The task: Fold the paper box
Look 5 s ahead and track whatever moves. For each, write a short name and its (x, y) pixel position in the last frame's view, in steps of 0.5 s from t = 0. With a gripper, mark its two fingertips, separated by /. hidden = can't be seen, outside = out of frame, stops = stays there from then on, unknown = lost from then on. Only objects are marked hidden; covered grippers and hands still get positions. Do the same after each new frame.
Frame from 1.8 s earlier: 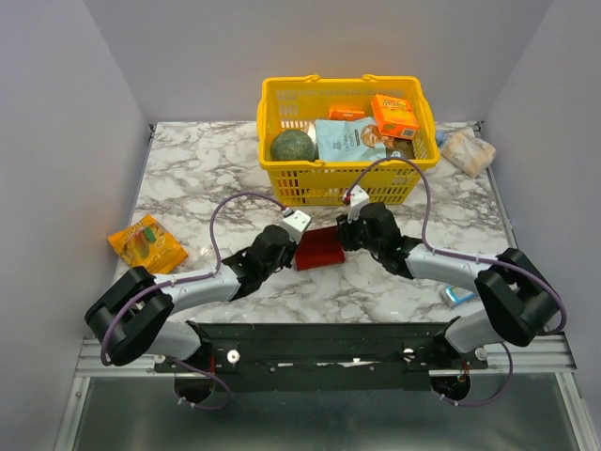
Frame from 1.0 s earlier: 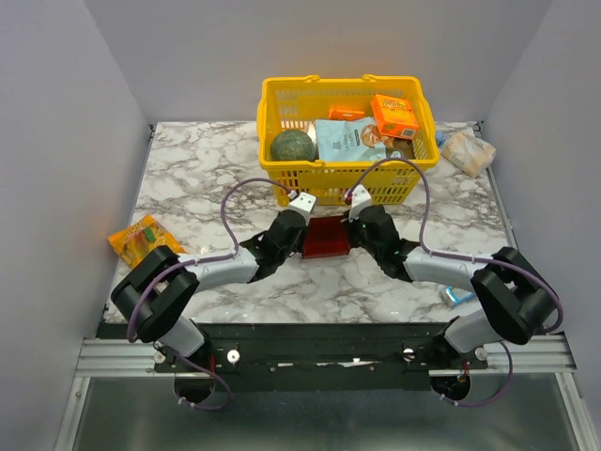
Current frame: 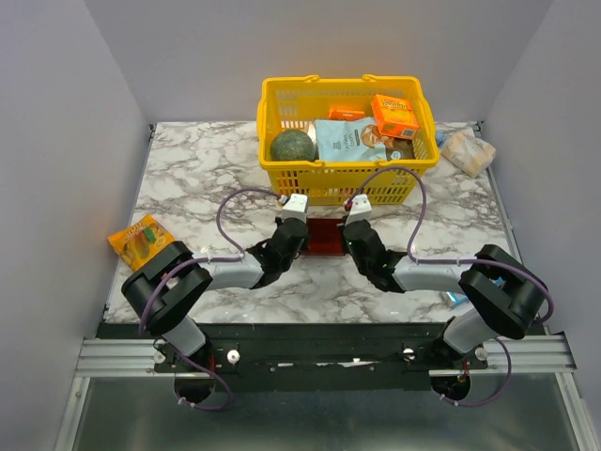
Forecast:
red paper box: (324, 237) (325, 243) (326, 244) (328, 244) (328, 244) (327, 246) (325, 252) (322, 257) (320, 257) (320, 256) (325, 253)
robot's left gripper: (303, 228)/(303, 228) (304, 235)/(304, 235) (301, 244)/(301, 244) (301, 244)/(301, 244) (302, 245)/(302, 245) (289, 250)/(305, 255) (278, 255)/(305, 267) (287, 264)/(313, 280) (286, 257)/(302, 260) (295, 253)/(307, 254) (306, 245)/(314, 245)
robot's right gripper: (343, 228)/(343, 228) (344, 235)/(344, 235) (342, 253)/(352, 252) (356, 255)/(362, 255) (324, 239)/(329, 238) (317, 241)/(321, 241) (318, 245)/(322, 245) (319, 245)/(322, 246) (318, 245)/(321, 246) (317, 245)/(321, 246) (317, 250)/(336, 250)

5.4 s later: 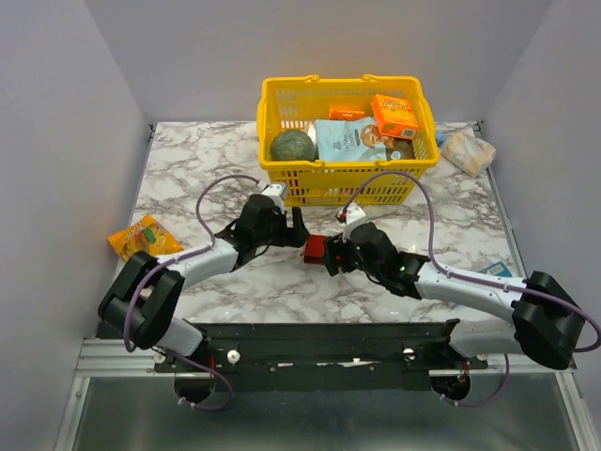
red paper box: (324, 250) (323, 248) (327, 249) (328, 247) (320, 254) (313, 269) (312, 279) (316, 292) (315, 291) (319, 283) (324, 275)
robot's left gripper: (284, 230)/(308, 234) (264, 228)/(289, 229) (261, 228)/(287, 229) (259, 224)/(285, 225) (259, 227)/(284, 228) (257, 232)/(281, 235) (270, 238)/(286, 261) (292, 263)/(298, 289) (306, 281)/(307, 289) (308, 272)/(310, 280) (306, 258)/(313, 281)
robot's right gripper: (322, 257)/(342, 246) (319, 262)/(336, 244) (317, 270)/(331, 250) (319, 257)/(323, 250) (316, 258)/(319, 254) (314, 269)/(315, 267) (319, 272)/(319, 271) (321, 284)/(321, 283) (322, 286)/(321, 279) (320, 289)/(321, 271) (322, 277)/(324, 269)

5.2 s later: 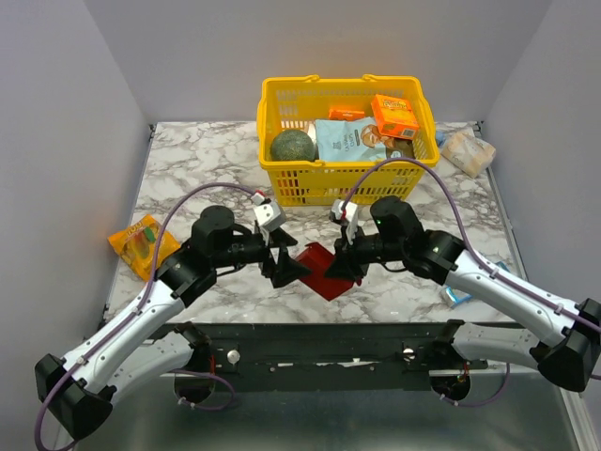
red paper box: (326, 272) (331, 265) (332, 265) (332, 265) (332, 265) (334, 266) (338, 267) (342, 269) (337, 266) (332, 260) (331, 258)
robot's left gripper: (298, 242)/(311, 269) (298, 226)/(308, 241) (304, 228)/(314, 240) (315, 227)/(321, 236) (319, 232)/(322, 237) (324, 240)/(324, 240) (326, 239)/(326, 239) (327, 243)/(327, 243) (321, 249)/(321, 249) (307, 258)/(307, 258) (303, 248)/(307, 251)
robot's right gripper: (325, 273)/(328, 266) (330, 267)/(334, 260) (331, 266)/(335, 260) (331, 266)/(335, 260) (331, 267)/(335, 261) (334, 267)/(338, 261) (337, 265)/(342, 259) (340, 267)/(345, 261) (336, 270)/(341, 265) (330, 257)/(334, 251) (328, 257)/(332, 252)

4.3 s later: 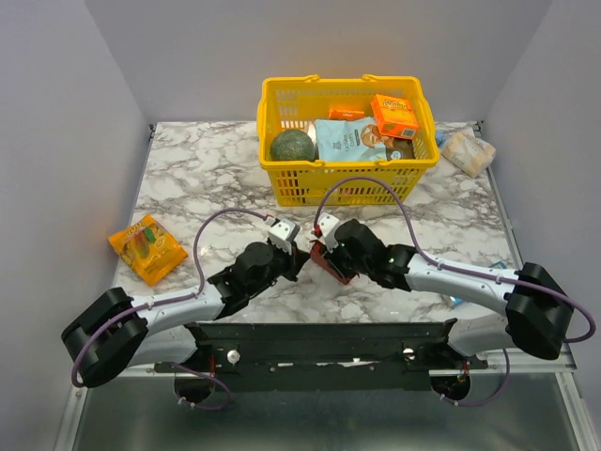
robot's left gripper: (309, 253)/(309, 253) (305, 254)/(306, 255) (297, 242)/(306, 250) (303, 245)/(310, 252) (305, 241)/(311, 247) (308, 243)/(311, 246) (313, 248)/(313, 248) stops

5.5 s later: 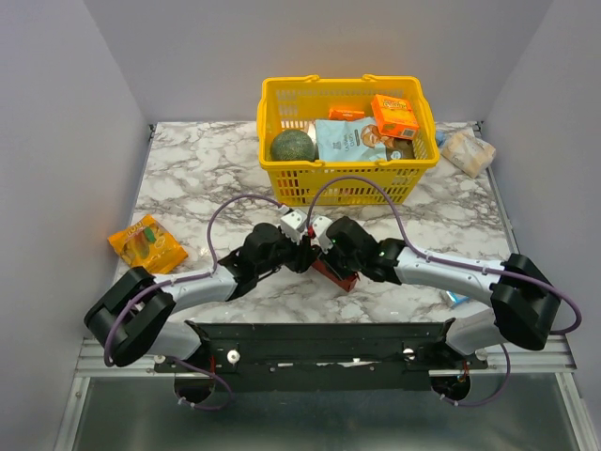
red paper box: (335, 271) (332, 276) stops
robot's left gripper: (310, 247)/(319, 254) (296, 251)/(307, 261) (301, 253)/(307, 259) (302, 255)/(306, 259) (303, 256)/(306, 259) (306, 259)/(306, 259) stops
robot's right gripper: (328, 268)/(332, 262) (324, 276)/(327, 270) (321, 282)/(324, 275) (321, 282)/(325, 276) (321, 283)/(324, 277) (321, 283)/(325, 277) (323, 280)/(326, 274) stops

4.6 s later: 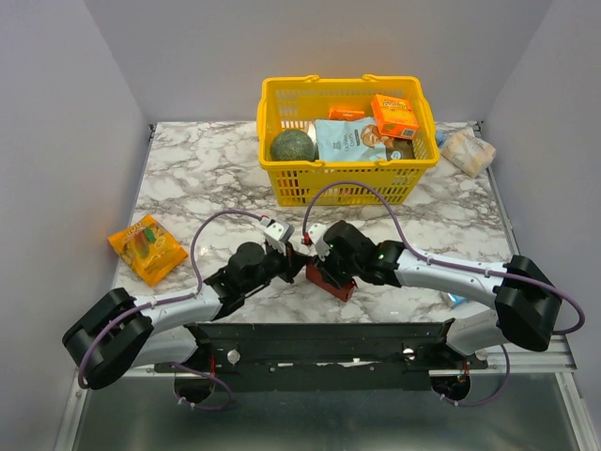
red paper box: (332, 280) (333, 280) (333, 278) (338, 275) (340, 274) (343, 273) stops
robot's left gripper: (309, 257)/(309, 257) (309, 258)/(309, 258) (311, 258)/(311, 258) (316, 260)/(316, 260) (319, 259)/(319, 259) stops
robot's right gripper: (324, 277)/(328, 272) (325, 276)/(329, 270) (326, 274)/(330, 268) (326, 266)/(343, 250) (352, 272)/(370, 263) (368, 279)/(375, 276) (369, 279)/(372, 277) (370, 278)/(370, 278) (369, 278)/(369, 278) (370, 273)/(370, 273) (370, 271)/(370, 271)

